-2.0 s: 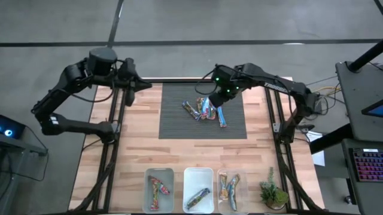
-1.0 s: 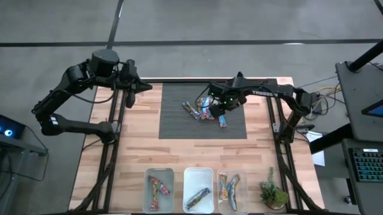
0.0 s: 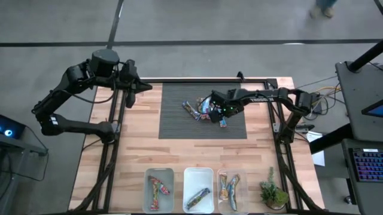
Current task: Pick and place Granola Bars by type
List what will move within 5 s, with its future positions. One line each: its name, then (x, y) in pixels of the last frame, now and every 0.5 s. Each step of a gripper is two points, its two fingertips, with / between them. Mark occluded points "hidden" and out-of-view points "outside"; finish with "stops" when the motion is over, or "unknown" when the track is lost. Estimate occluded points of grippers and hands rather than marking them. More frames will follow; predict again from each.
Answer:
light blue granola bar: (221, 116) (221, 116) (221, 116) (221, 116) (220, 116) (221, 116) (221, 116) (218, 114) (213, 109) (204, 109) (194, 114)
robot's right gripper: (218, 119)/(225, 116) (217, 120)/(224, 117) (217, 120)/(224, 118) (216, 121)/(223, 118) (216, 120)/(222, 118) (218, 120)/(221, 119) (218, 120)/(220, 119) (219, 119)/(221, 118) (214, 111)/(216, 110) (202, 106)/(204, 104) (192, 115)/(194, 114)

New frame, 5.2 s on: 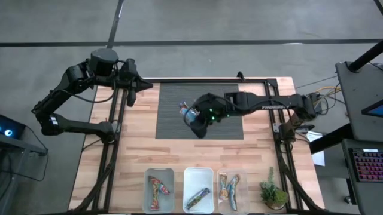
light blue granola bar: (190, 116) (184, 131) (177, 145) (170, 160) (154, 179) (151, 182) (158, 179) (164, 181) (164, 183) (165, 184) (166, 186)
robot's right gripper: (191, 124)/(193, 122) (191, 141)/(192, 139) (180, 151)/(181, 149) (169, 165)/(170, 162) (151, 188)/(152, 185) (147, 188)/(149, 187) (154, 180)/(156, 179) (161, 184)/(163, 184) (160, 187)/(162, 187) (160, 190)/(164, 190) (160, 192)/(165, 191)

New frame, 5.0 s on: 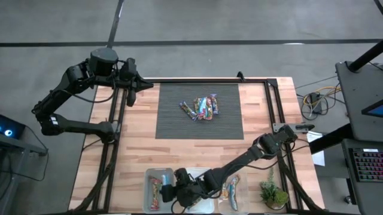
robot's right gripper: (160, 192)/(165, 191) (162, 191)/(168, 190) (159, 188)/(165, 187) (158, 188)/(167, 186) (152, 180)/(159, 177) (149, 181)/(155, 177) (160, 176)/(165, 171) (173, 164)/(177, 160) (189, 139)/(190, 139) (199, 115)/(199, 115) (202, 98)/(202, 98)

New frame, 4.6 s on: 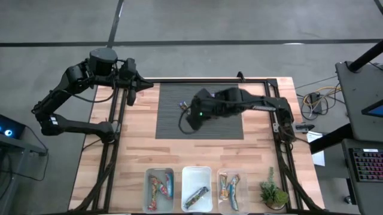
robot's left gripper: (153, 85)/(153, 85) (155, 82)/(155, 82) (155, 82)/(155, 82) (166, 83)/(166, 83) (169, 85)/(169, 85) stops
robot's right gripper: (200, 111)/(200, 111) (203, 95)/(203, 95) (209, 80)/(209, 80) (214, 80)/(214, 80) (212, 90)/(212, 90) (214, 90)/(214, 90) (218, 95)/(218, 95) (215, 94)/(217, 93) (213, 96)/(220, 93) (212, 99)/(220, 96) (212, 99)/(220, 96)

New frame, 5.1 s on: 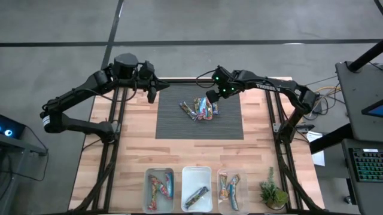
robot's right gripper: (211, 99)/(220, 96) (212, 99)/(221, 96) (213, 100)/(221, 98) (213, 102)/(221, 100) (213, 103)/(221, 101) (213, 103)/(221, 101) (213, 104)/(221, 102) (214, 105)/(219, 104) stops

